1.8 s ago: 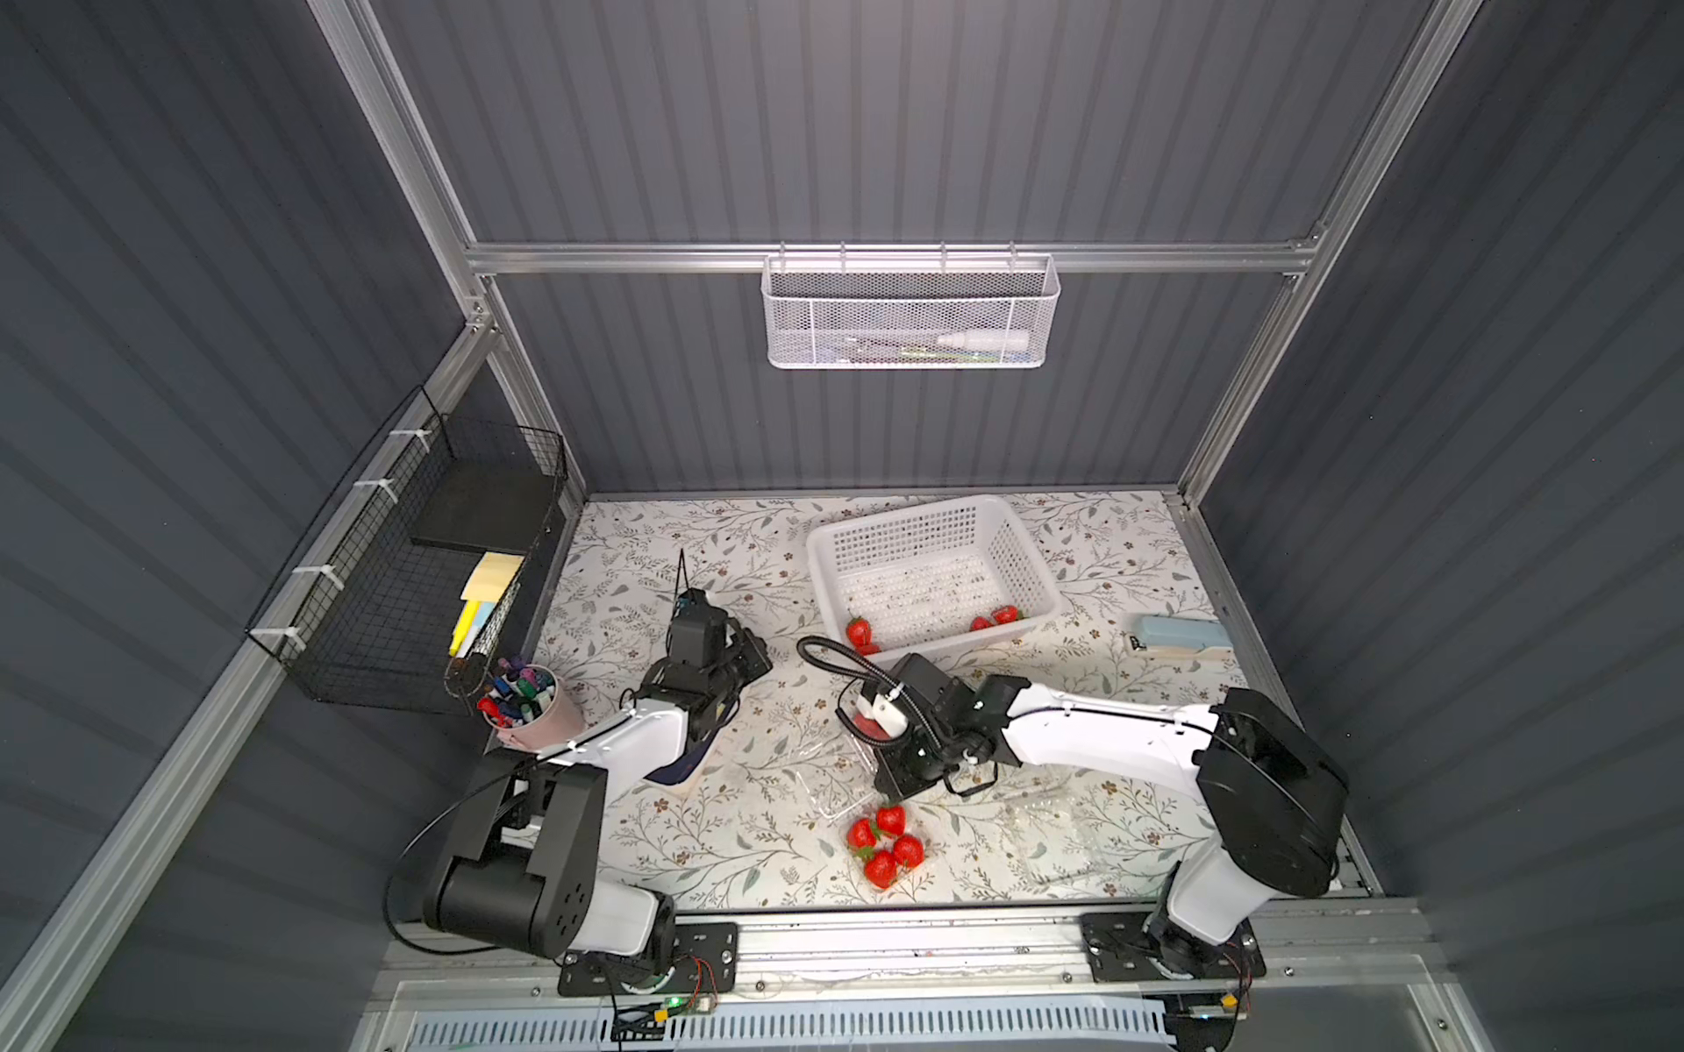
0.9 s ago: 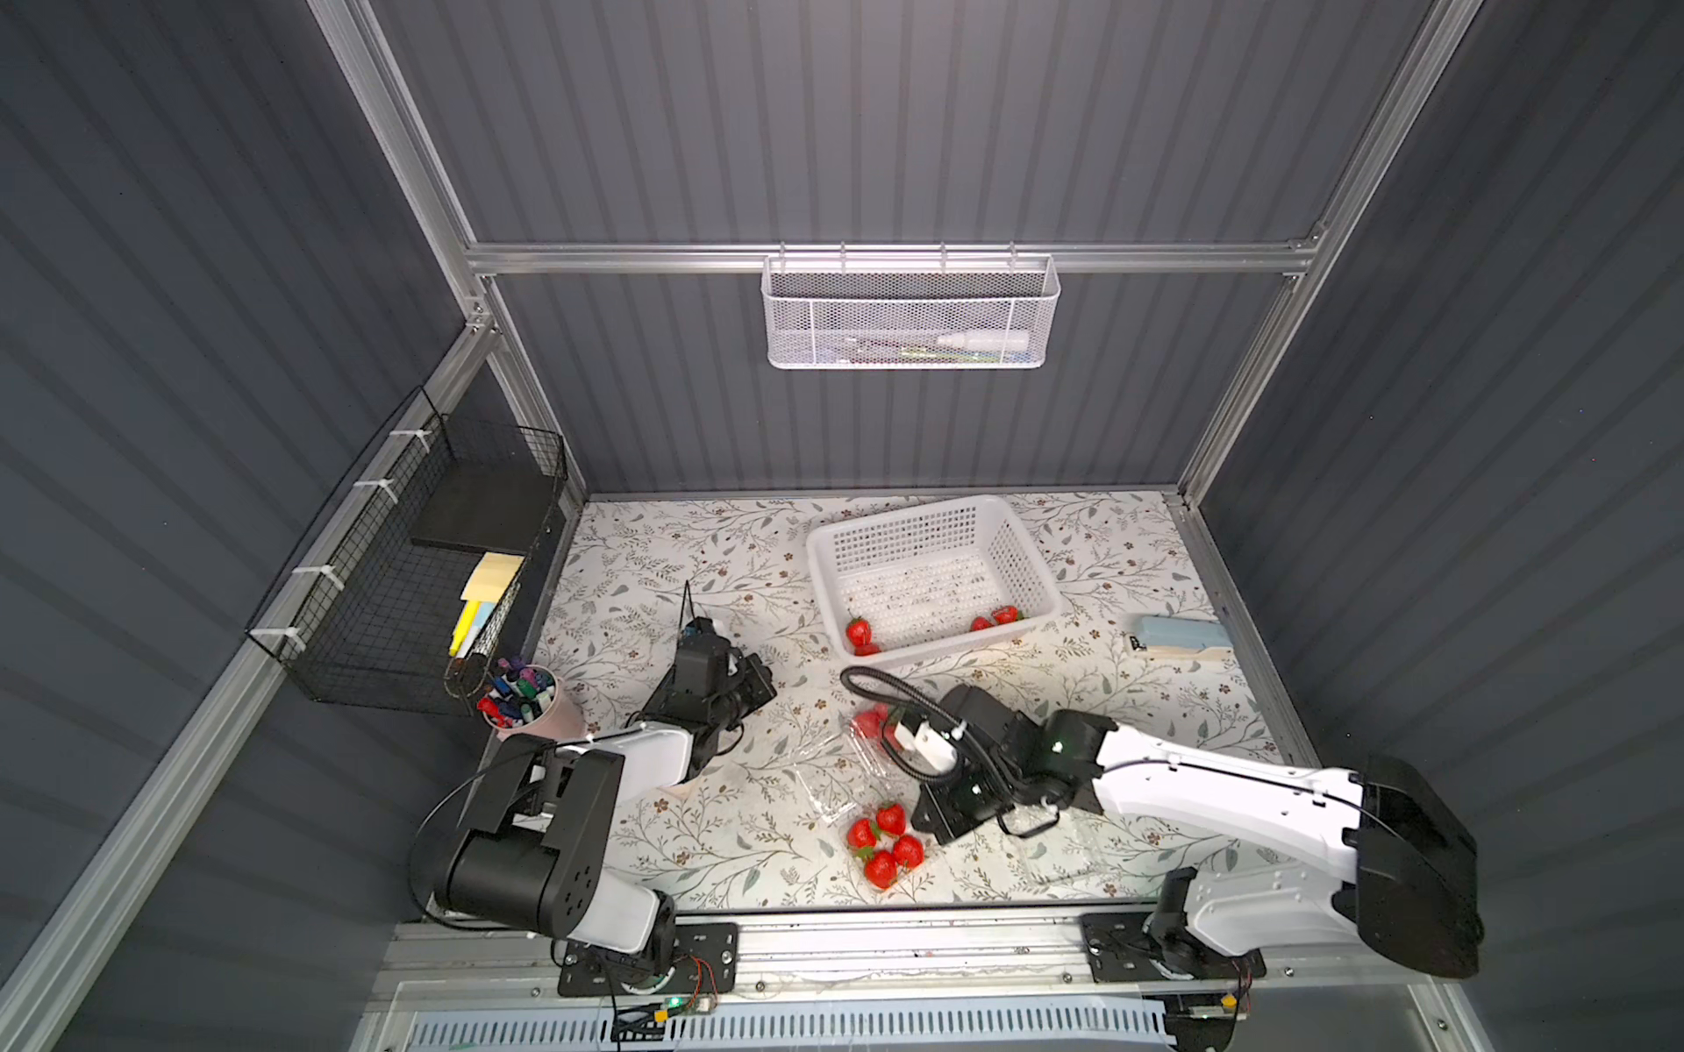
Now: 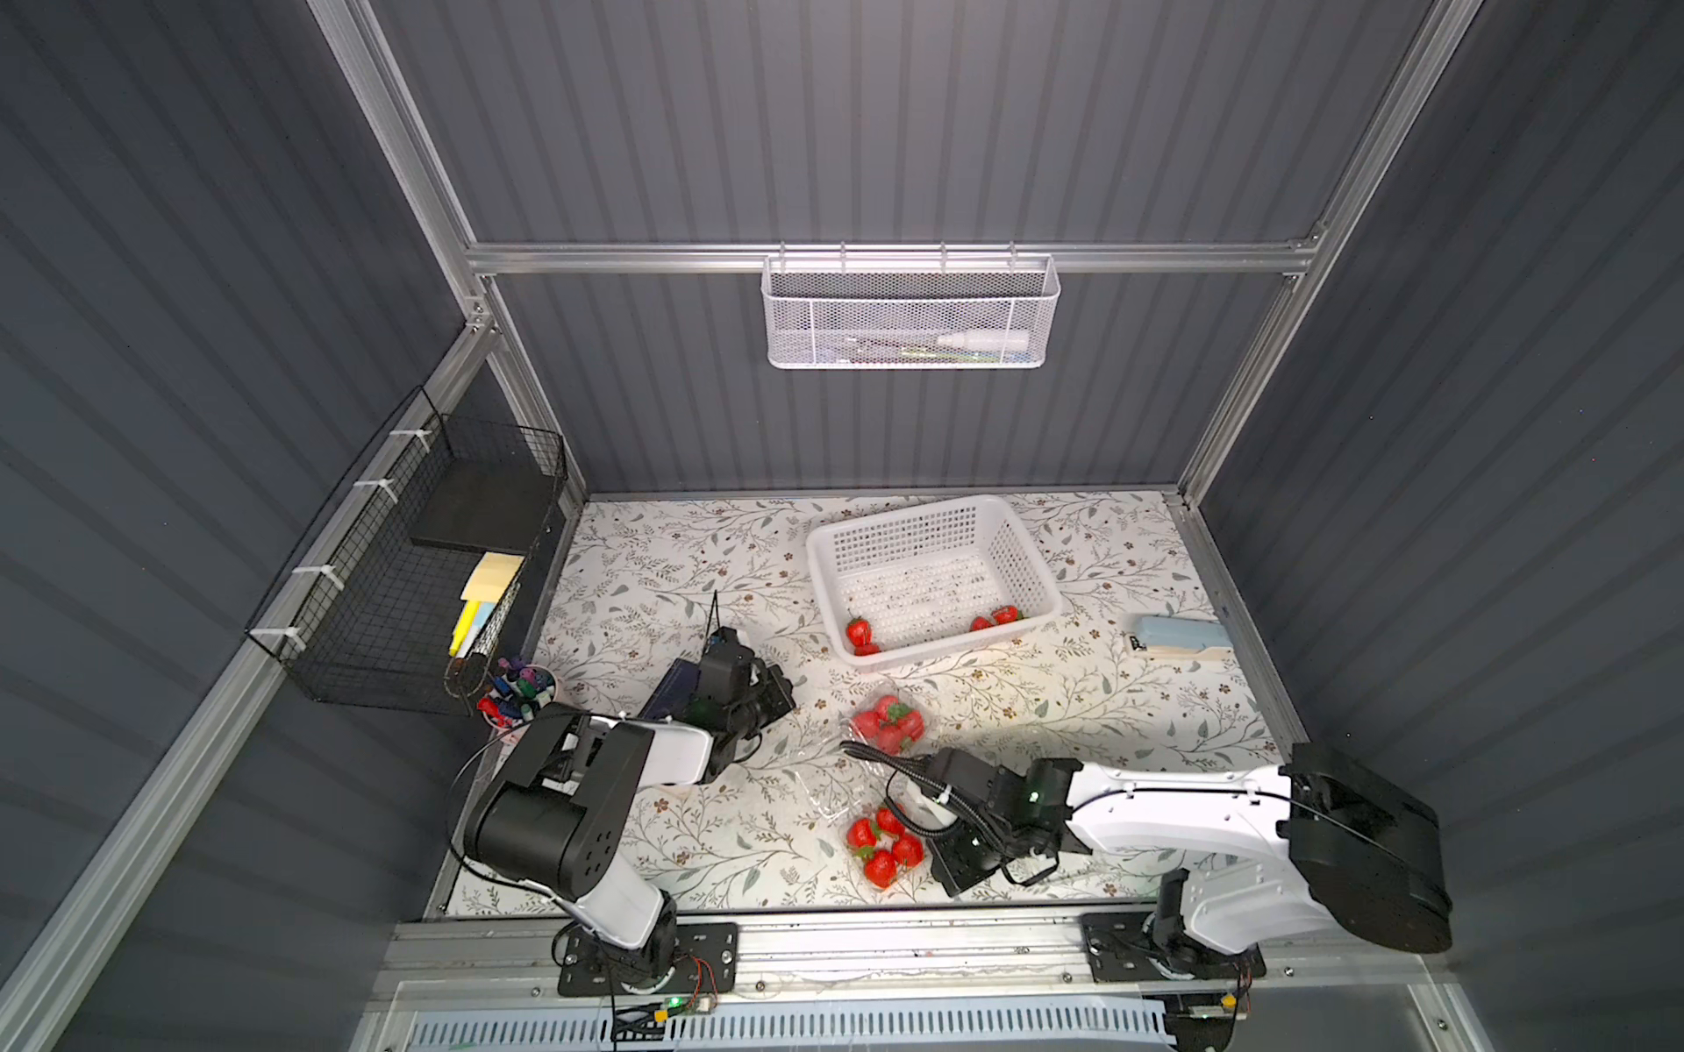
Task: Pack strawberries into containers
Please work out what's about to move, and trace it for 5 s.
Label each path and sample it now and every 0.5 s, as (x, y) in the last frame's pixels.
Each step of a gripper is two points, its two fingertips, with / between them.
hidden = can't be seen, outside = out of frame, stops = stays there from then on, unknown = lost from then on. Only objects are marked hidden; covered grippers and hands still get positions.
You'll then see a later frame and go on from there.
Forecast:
robot's left gripper: (790, 685)/(790, 685) (791, 694)/(792, 694) (784, 698)/(788, 696) (756, 713)/(757, 713) (749, 741)/(749, 741) (765, 722)/(765, 722) (769, 711)/(769, 710) (754, 746)/(754, 746) (749, 741)/(750, 741) (770, 748)/(770, 748) (797, 683)/(797, 683)
robot's right gripper: (934, 875)/(937, 874) (919, 828)/(921, 828) stops

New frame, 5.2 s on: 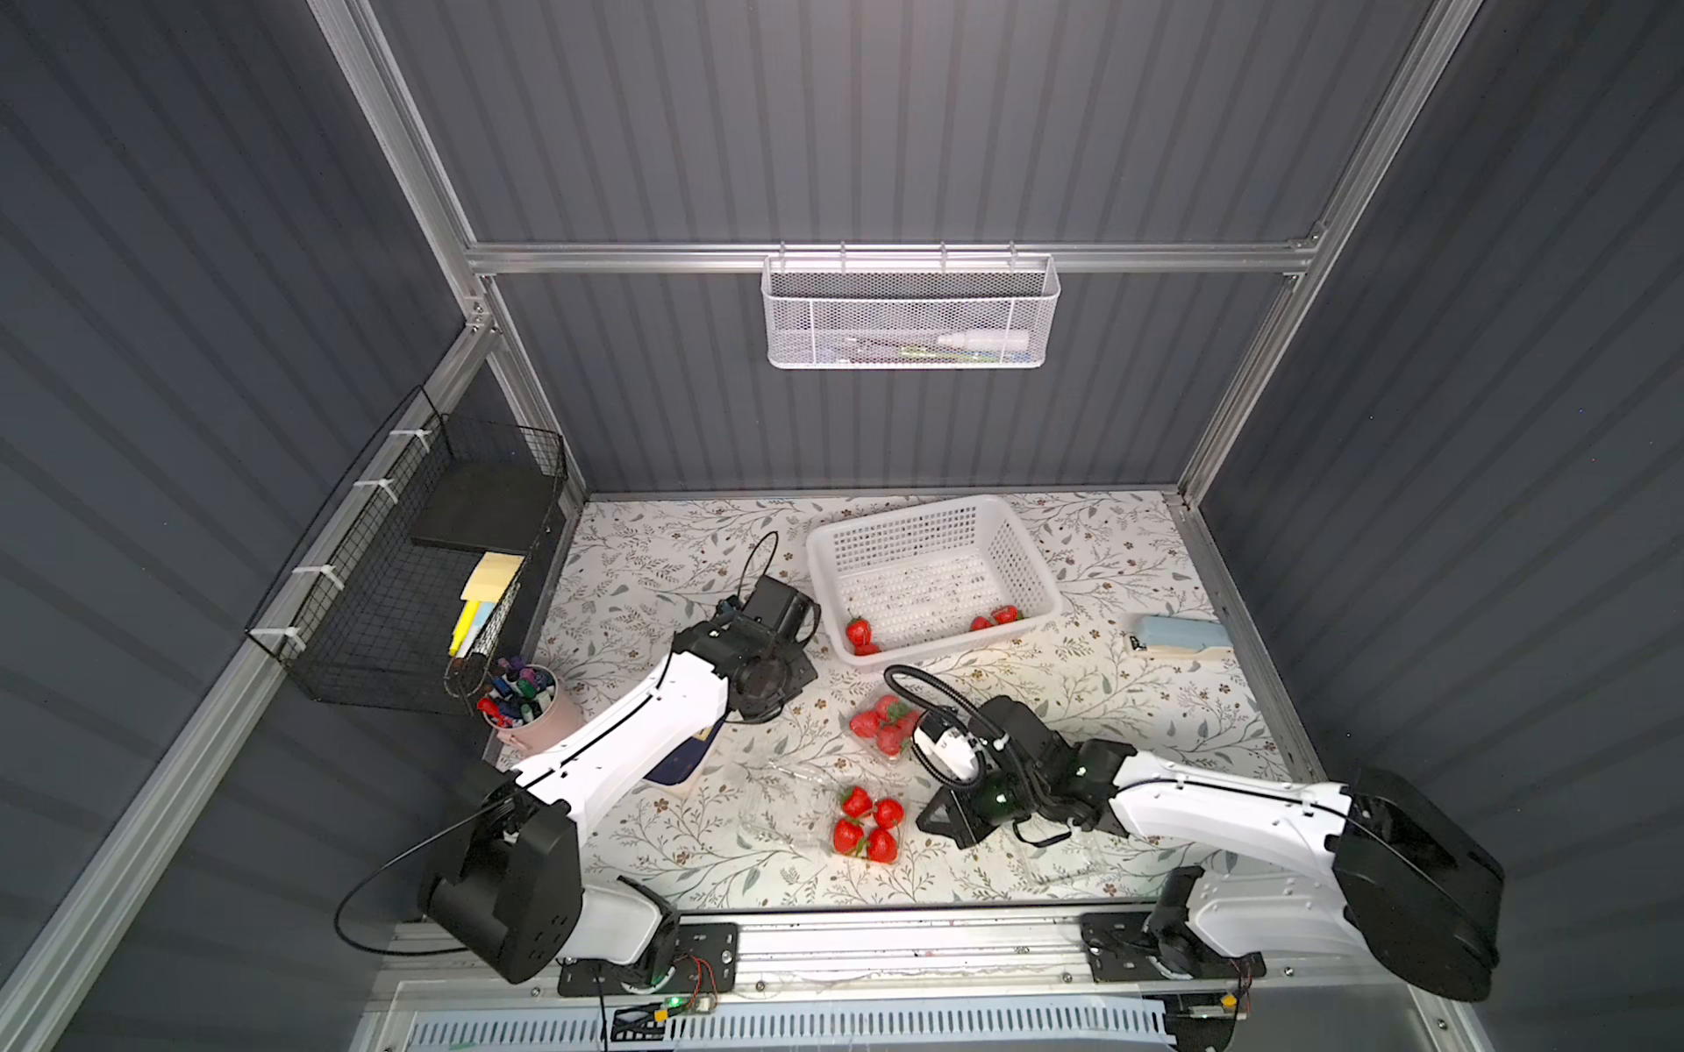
clear strawberry clamshell: (863, 821) (863, 821) hidden hidden hidden hidden hidden (909, 769) (913, 773) stops
clear strawberry clamshell: (887, 726) (887, 726) (887, 726) (895, 715) (921, 702) stops
robot's left gripper: (788, 683)/(788, 683) (760, 561)/(760, 561) (700, 537)/(700, 537) (709, 536)/(709, 535) (729, 560)/(732, 554) (761, 621)/(761, 621) (800, 651)/(800, 651) (817, 691)/(817, 691) (801, 667)/(802, 667) (791, 715)/(791, 715) (841, 730)/(841, 730)
robot's right gripper: (919, 825)/(920, 824) (885, 884)/(887, 882) (840, 888)/(841, 886) (856, 838)/(858, 836) (876, 810)/(878, 808) (910, 798)/(912, 797) (965, 775)/(966, 774) (958, 778)/(961, 778) (957, 776)/(959, 776) (965, 776)/(967, 776) (972, 780)/(974, 780)

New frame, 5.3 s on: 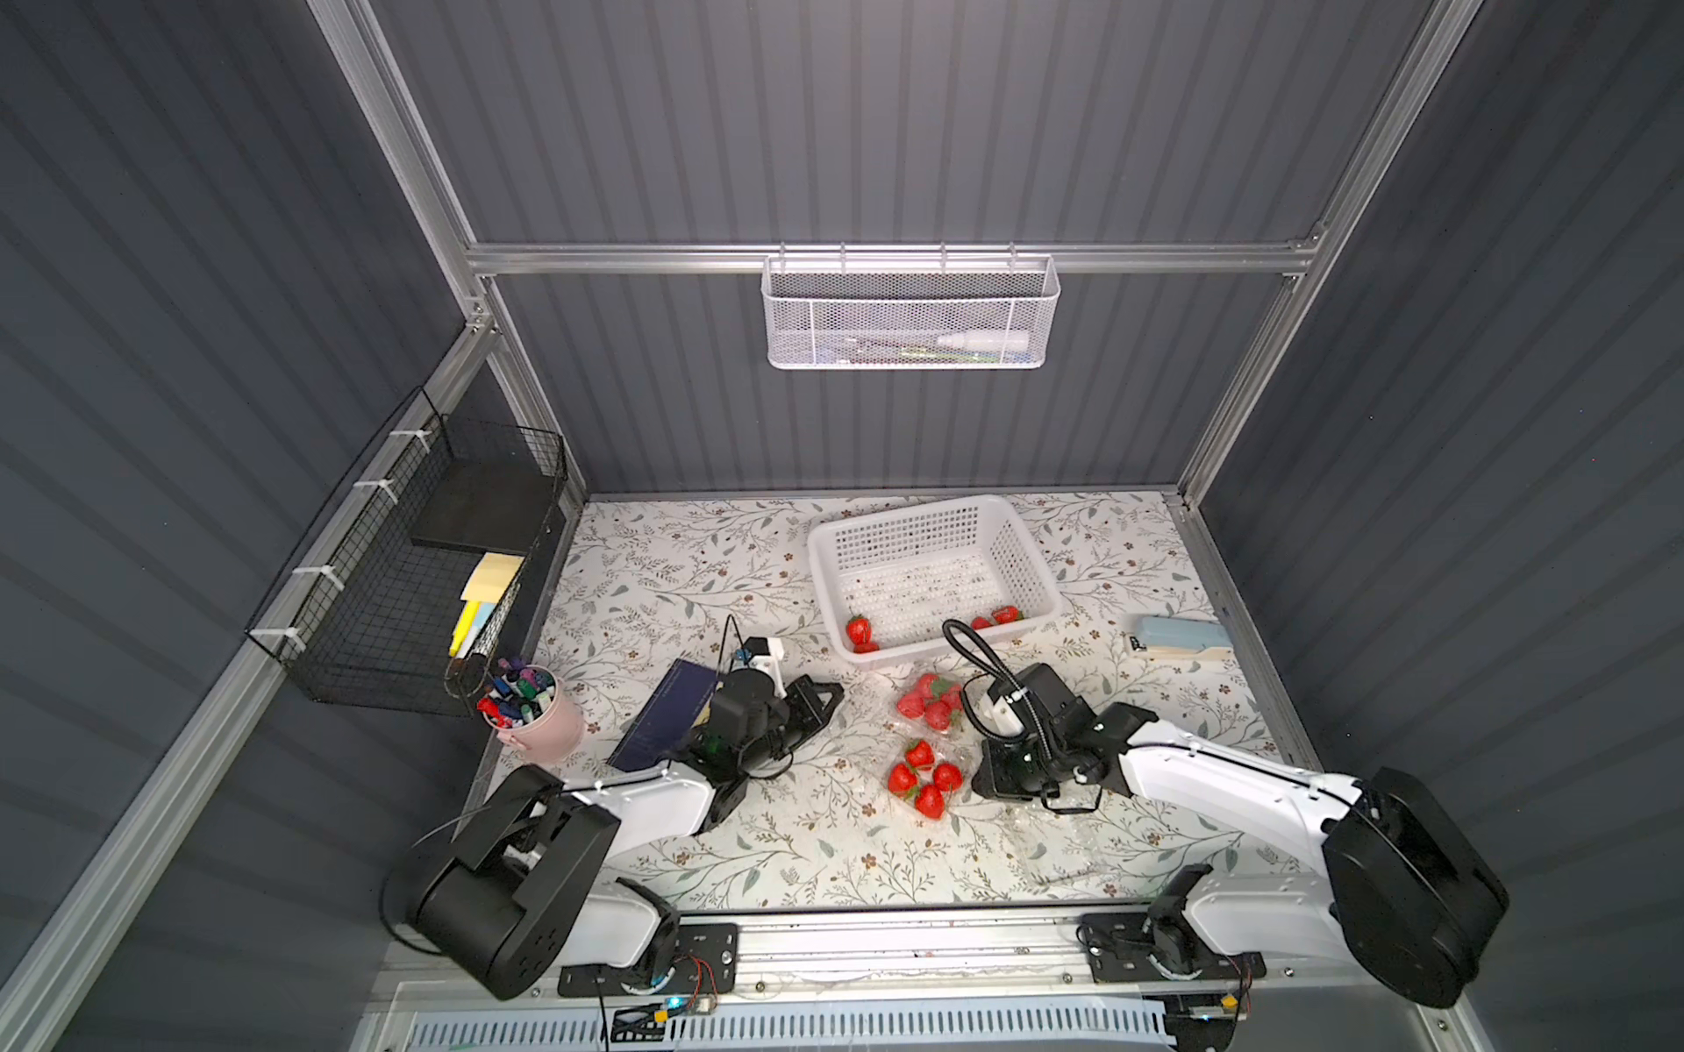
robot's left gripper: (841, 689)/(841, 688) (860, 696)/(860, 696) (805, 666)/(805, 666) (816, 705)/(817, 705) (846, 698)/(846, 698) (900, 723)/(900, 723) (945, 762)/(945, 762) (948, 767)/(948, 767) stops
robot's right gripper: (973, 785)/(975, 785) (973, 784)/(975, 784) (975, 786)/(977, 786) (976, 787)/(978, 787) (974, 785)/(976, 786) (970, 783)/(971, 783) (967, 781)/(969, 781) (973, 763)/(980, 765) (958, 774)/(983, 787) (958, 759)/(975, 771) (959, 754)/(971, 764)

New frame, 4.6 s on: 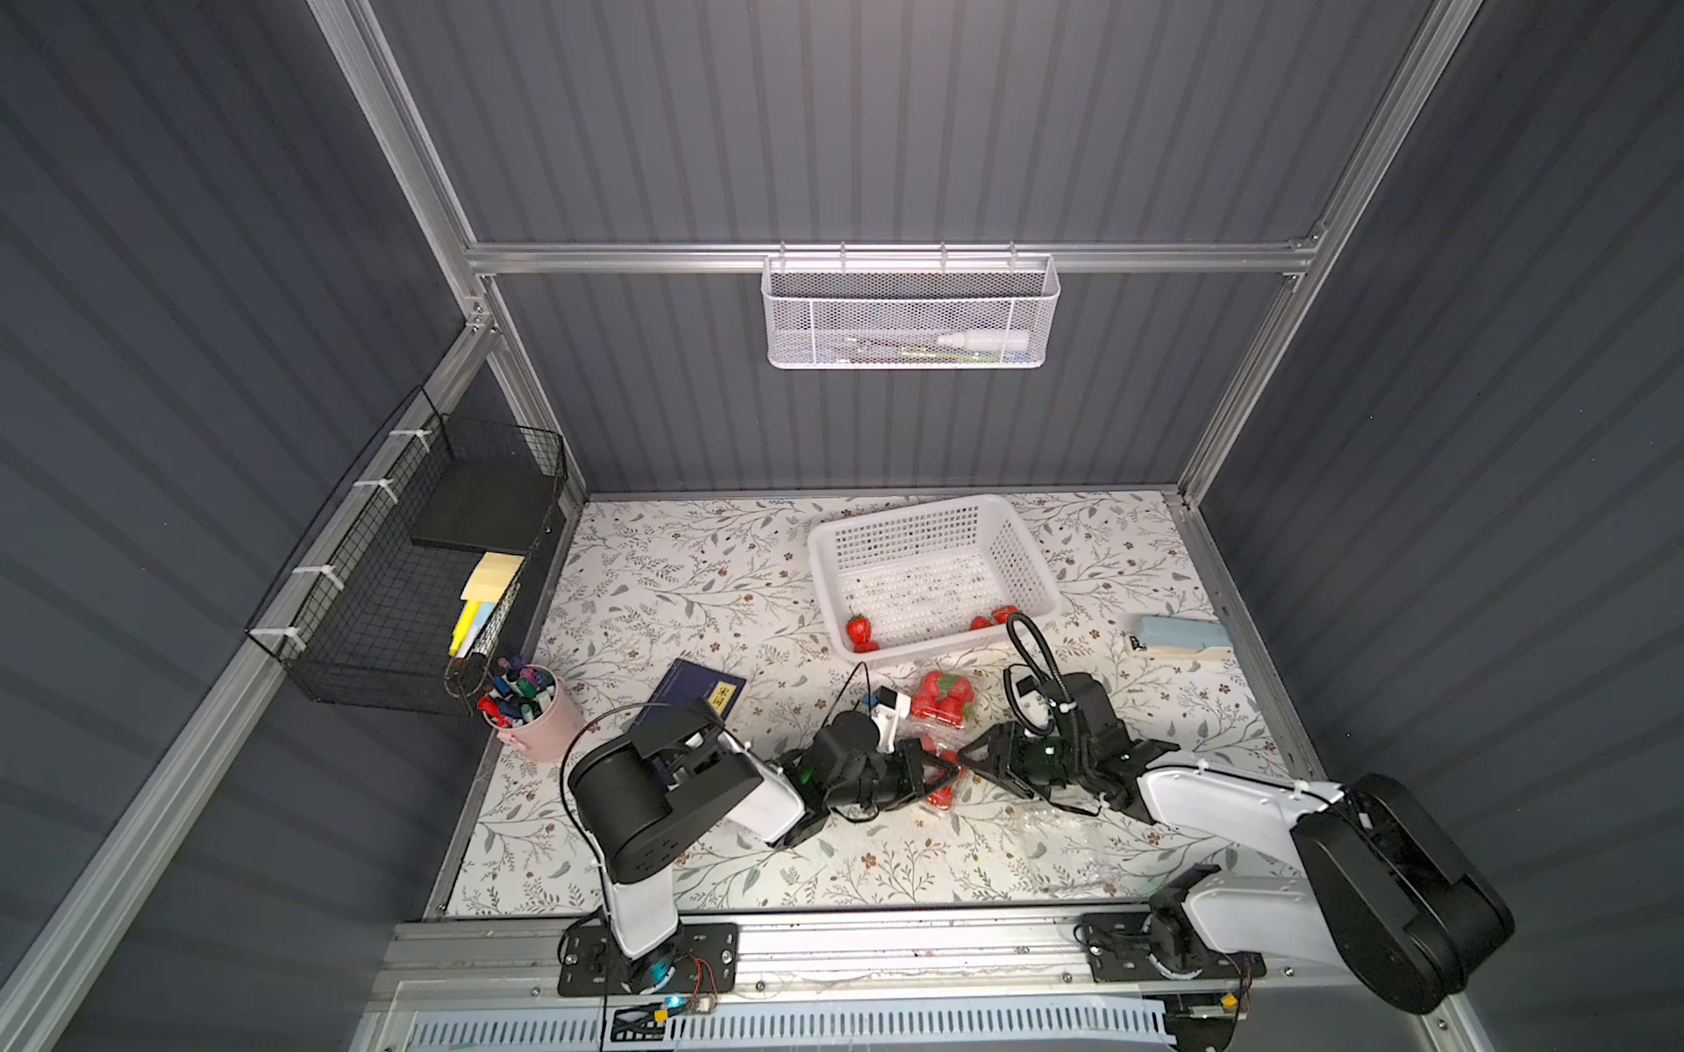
clear strawberry clamshell: (931, 771) (933, 765) (934, 760) (934, 756) (934, 752) (934, 746) (929, 740) (908, 742) stops
clear strawberry clamshell: (942, 697) (945, 695) (950, 694) (956, 692) (964, 684) (964, 672) stops
robot's left gripper: (955, 772)/(955, 771) (957, 772)/(957, 772) (960, 773)/(960, 773) (964, 773)/(964, 772) (966, 774)/(966, 774) (969, 773)/(969, 773) (970, 773)/(970, 773) (940, 684)/(940, 684) (916, 699)/(917, 699) (923, 706)/(923, 706) (932, 719)/(933, 719)
robot's right gripper: (959, 756)/(975, 769) (960, 754)/(970, 763) (955, 747)/(967, 758) (966, 739)/(978, 752) (955, 727)/(961, 736) (952, 720)/(957, 732) stops

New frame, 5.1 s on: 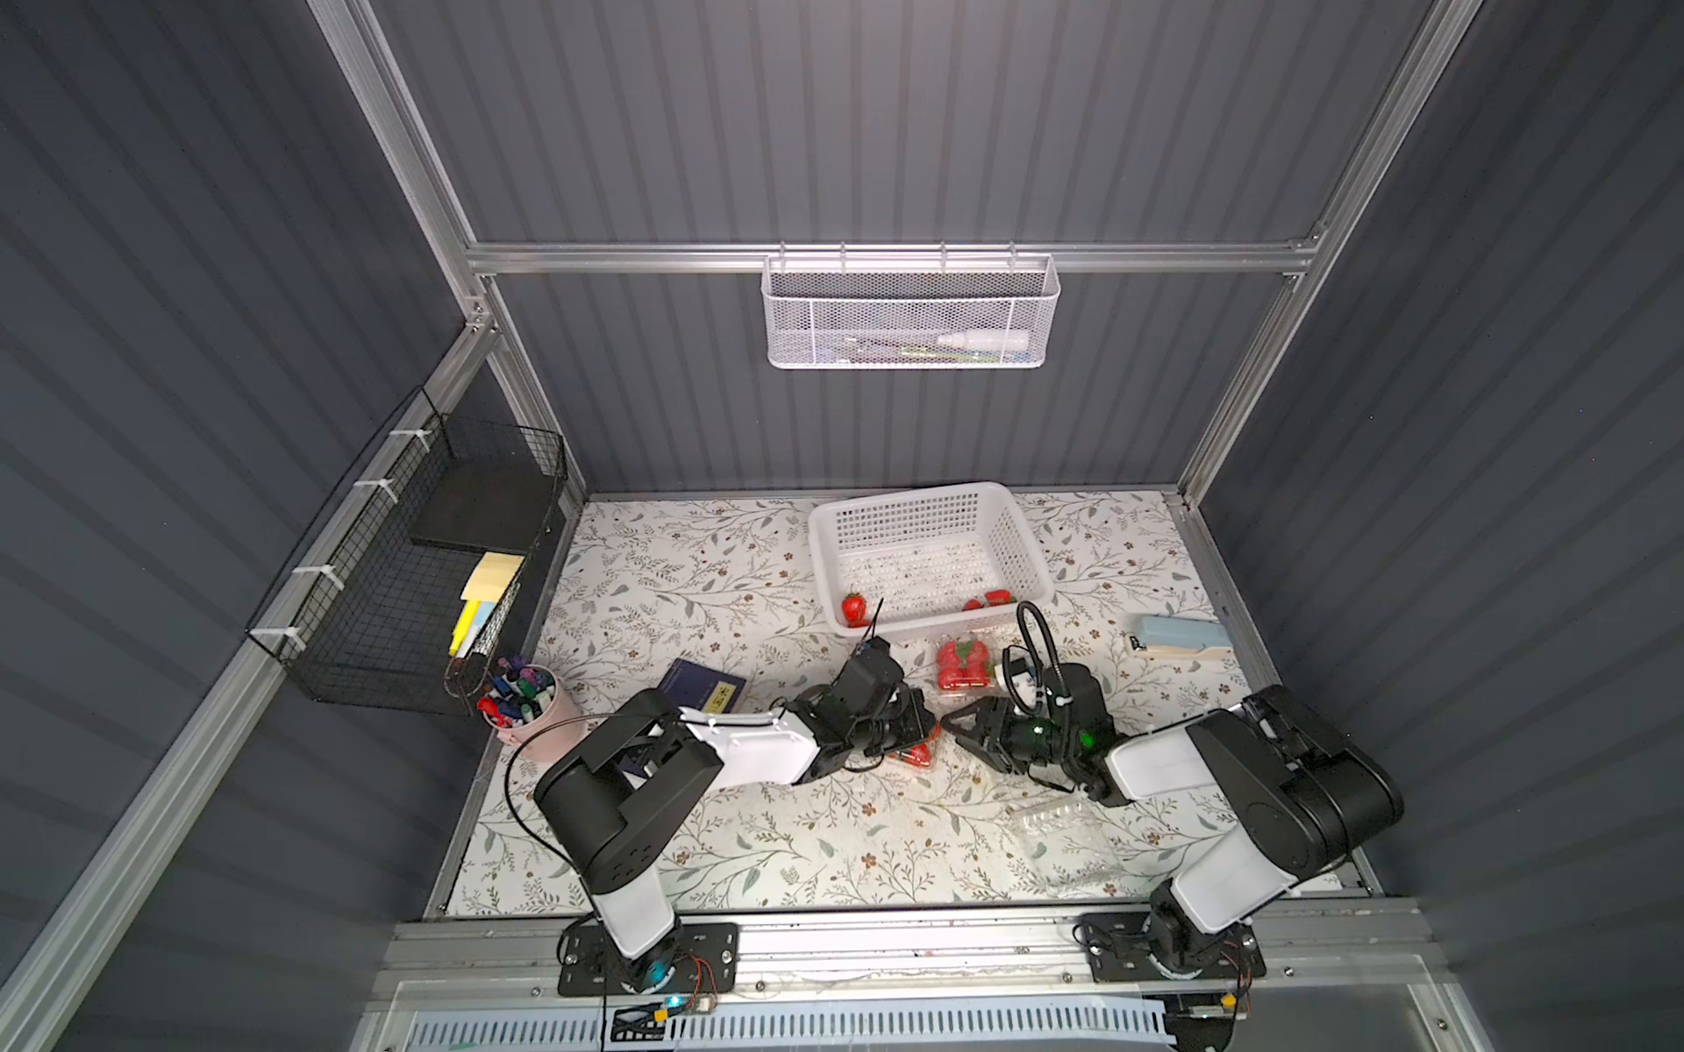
clear strawberry clamshell: (905, 742) (902, 742) (905, 739) (907, 736) (907, 734) (903, 734) (900, 734) (894, 732) (883, 728) (870, 726) (864, 725)
robot's left gripper: (933, 720)/(933, 720) (933, 720)/(933, 720) (928, 717)/(928, 717) (916, 726)/(916, 726) (914, 739)/(914, 739) (918, 739)/(918, 739) (891, 658)/(892, 658) (870, 687)/(871, 687) (864, 701)/(864, 701) stops
robot's right gripper: (941, 723)/(956, 740) (937, 716)/(947, 730) (944, 722)/(959, 734) (940, 766)/(962, 779) (915, 761)/(934, 771) (918, 750)/(932, 759) (931, 724)/(945, 733) (912, 701)/(922, 708) (926, 722)/(943, 731) (883, 697)/(900, 706) (890, 741)/(912, 751)

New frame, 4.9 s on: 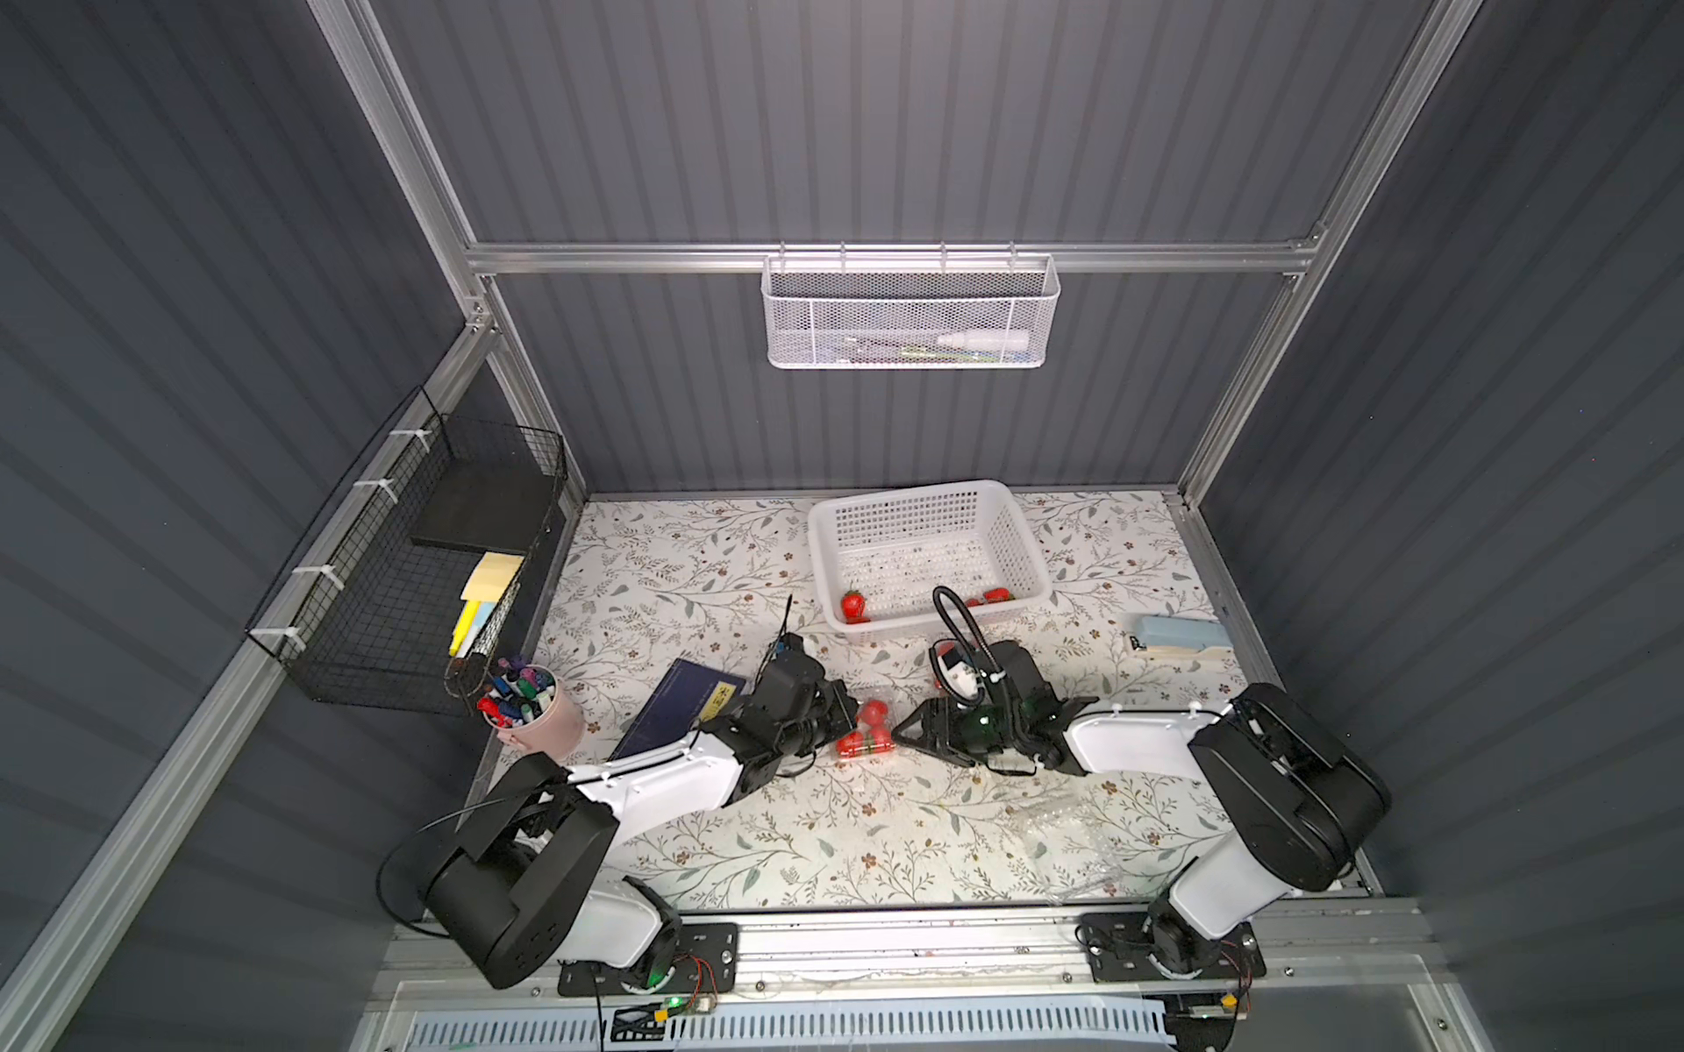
robot's left gripper: (856, 705)/(856, 705) (856, 718)/(856, 718) (861, 718)/(861, 718) (865, 721)/(865, 720) (874, 660)/(874, 660) (885, 655)/(885, 655) (893, 647)/(893, 647) (873, 638)/(874, 638) (819, 570)/(848, 557) (818, 591)/(853, 574) (831, 597)/(852, 586)
robot's right gripper: (893, 736)/(915, 746) (884, 738)/(898, 747) (882, 736)/(893, 744) (878, 735)/(890, 743) (939, 722)/(952, 725) (1055, 843)/(1057, 843) (1018, 834)/(1020, 834) (910, 757)/(912, 757) (906, 613)/(934, 614) (849, 578)/(879, 576) (834, 602)/(857, 601)

